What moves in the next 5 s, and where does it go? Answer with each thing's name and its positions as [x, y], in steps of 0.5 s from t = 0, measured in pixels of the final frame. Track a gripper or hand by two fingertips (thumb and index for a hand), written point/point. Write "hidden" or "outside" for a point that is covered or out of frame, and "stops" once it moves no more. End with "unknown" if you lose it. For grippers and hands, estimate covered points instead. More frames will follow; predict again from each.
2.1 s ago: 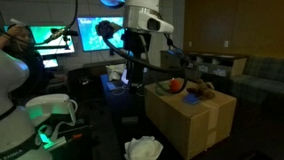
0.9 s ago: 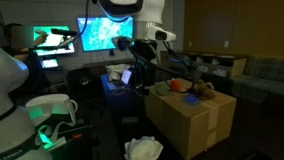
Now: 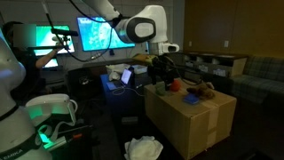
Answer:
blue flat pouch: [191, 99] [191, 99] [191, 99] [191, 99] [191, 99] [191, 99] [192, 99] [189, 100] [179, 103] [169, 107] [161, 117]
human hand on the left: [61, 44]/[64, 45] [66, 46]/[68, 48] [69, 48]/[72, 50] [71, 48]/[74, 50] [72, 49]/[76, 51] [74, 50]/[77, 52] [71, 50]/[74, 52] [65, 51]/[68, 52] [55, 52]/[58, 54] [45, 53]/[48, 55] [41, 56]/[44, 58]
gripper: [168, 90]/[155, 85] [176, 90]/[162, 86] [182, 92]/[168, 89] [188, 95]/[173, 92] [193, 97]/[178, 94] [198, 100]/[183, 96] [200, 103]/[185, 98] [198, 101]/[189, 99] [190, 98]/[184, 97] [173, 105]/[171, 104] [160, 125]/[158, 125]

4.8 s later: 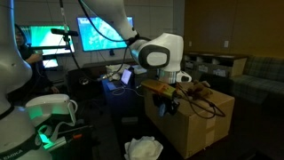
blue flat pouch: [162, 110] [158, 127] [165, 147] [161, 157] hidden hidden hidden hidden hidden hidden [157, 158]
human hand on the left: [39, 54]/[42, 56] [44, 59]/[47, 61] [45, 61]/[48, 63] [39, 61]/[42, 63] [32, 65]/[36, 67] [32, 70]/[35, 72] [32, 75]/[36, 77] [33, 76]/[36, 79] [32, 73]/[35, 75] [32, 69]/[36, 71] [39, 47]/[43, 48]
gripper: [164, 116]/[163, 115] [158, 135]/[156, 134] [166, 144]/[161, 140] [175, 155]/[163, 142] outside/[162, 157] outside outside outside outside outside outside

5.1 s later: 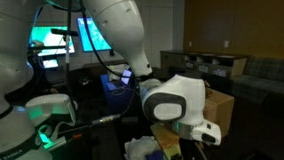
white plush toy: hidden [183, 124] [181, 98] [178, 91] [175, 92] [176, 94] stops
human hand on the left: [40, 44]/[43, 45] [52, 41]/[56, 42] [61, 42]/[64, 44] [64, 46]/[67, 48] [65, 49]/[68, 51] [63, 44]/[66, 46] [65, 42]/[68, 43] [71, 41]/[74, 42] [78, 43]/[81, 45] [81, 46]/[85, 48] [83, 48]/[86, 50]
gripper: outside [190, 124]/[189, 123] [187, 97]/[186, 97] [182, 88]/[182, 88] [180, 91]/[180, 91] [185, 94]/[181, 93] [190, 90]/[178, 87] [194, 80]/[180, 78] [195, 75]/[182, 74] [198, 83]/[184, 82] [207, 89]/[192, 88]

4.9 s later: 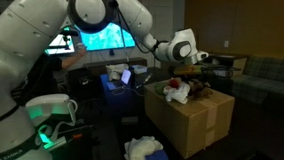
brown plush animal: [199, 90] [200, 90] [200, 91] [201, 90] [209, 87] [217, 83] [221, 84] [215, 92] [187, 121] [161, 148] hidden
human hand on the left: [83, 48]/[87, 50] [82, 47]/[86, 49] [82, 47]/[85, 49] [81, 46]/[85, 48] outside outside outside outside [27, 55]/[31, 57] [31, 60]/[35, 63] [35, 67]/[39, 69]
human hand on the right: outside outside outside outside outside [66, 88]/[69, 91] [63, 88]/[66, 91] [61, 88]/[64, 92] stops
gripper: [205, 87]/[190, 87] [210, 94]/[194, 92] [210, 96]/[199, 95] [208, 93]/[204, 92] [211, 87]/[207, 87] [225, 81]/[220, 81] [234, 83]/[228, 82] [224, 95]/[219, 94] [194, 118]/[190, 115] outside/[158, 158] outside

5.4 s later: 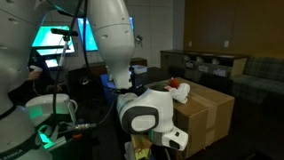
human hand on the left: [36, 71]/[40, 73] [36, 71]/[40, 73] [35, 69]/[39, 71] [36, 65]/[40, 67] [38, 63]/[42, 66] [40, 64]/[44, 66] [42, 64]/[46, 67] [43, 67]/[47, 69] [43, 69]/[47, 71] stops
gripper: outside outside outside outside outside outside/[153, 147] [143, 146]/[138, 135] [134, 141]/[130, 131] [129, 145]/[125, 134] [126, 146]/[123, 135] [126, 147]/[122, 136]

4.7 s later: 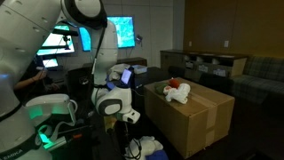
white cloth: [143, 149] [143, 149] [143, 149] [143, 149] [144, 149] [145, 149] [145, 148] [143, 145] [140, 134] [143, 111] [150, 88]
human hand on the left: [43, 70]/[47, 72] [44, 71]/[48, 73] [46, 72]/[50, 74] [47, 74]/[51, 76] [48, 74]/[51, 76] [47, 74]/[50, 76] [46, 68]/[49, 70] [45, 57]/[48, 60] [44, 46]/[48, 48] [46, 36]/[50, 38] [48, 26]/[52, 28]
human hand on the right: [56, 85]/[59, 88] [56, 85]/[59, 88] [56, 85]/[59, 88] [56, 85]/[59, 88] [56, 85]/[59, 88] [57, 85]/[60, 88] [58, 85]/[61, 88] [59, 86]/[62, 89] [59, 86]/[63, 89] [61, 85]/[64, 88] [62, 84]/[65, 88]
gripper: [126, 146]/[122, 135] [127, 147]/[122, 136] [129, 149]/[124, 138] [131, 151]/[125, 140] [132, 153]/[127, 142] [134, 154]/[129, 145] [135, 154]/[134, 151] [134, 151]/[133, 149] [136, 127]/[135, 126] [140, 104]/[139, 103] [147, 82]/[145, 81]

